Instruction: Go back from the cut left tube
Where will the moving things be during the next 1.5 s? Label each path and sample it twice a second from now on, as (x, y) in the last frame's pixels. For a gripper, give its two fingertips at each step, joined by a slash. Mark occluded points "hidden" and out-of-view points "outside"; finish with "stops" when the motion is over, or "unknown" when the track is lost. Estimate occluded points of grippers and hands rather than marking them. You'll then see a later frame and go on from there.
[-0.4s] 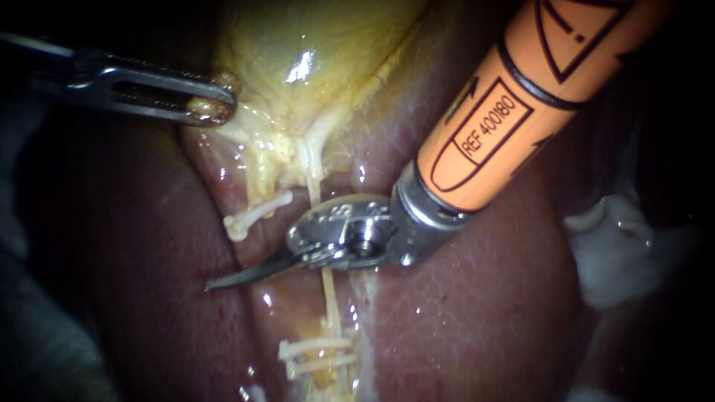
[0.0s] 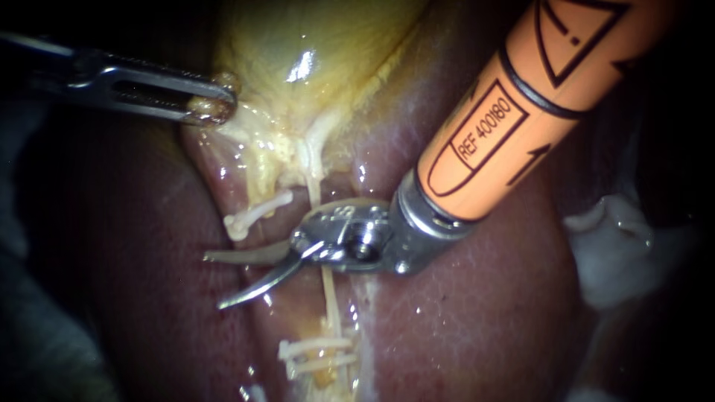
right gripper: (203, 257)/(218, 306) (277, 273)/(290, 333) (411, 227)/(419, 303) (471, 200)/(477, 279)

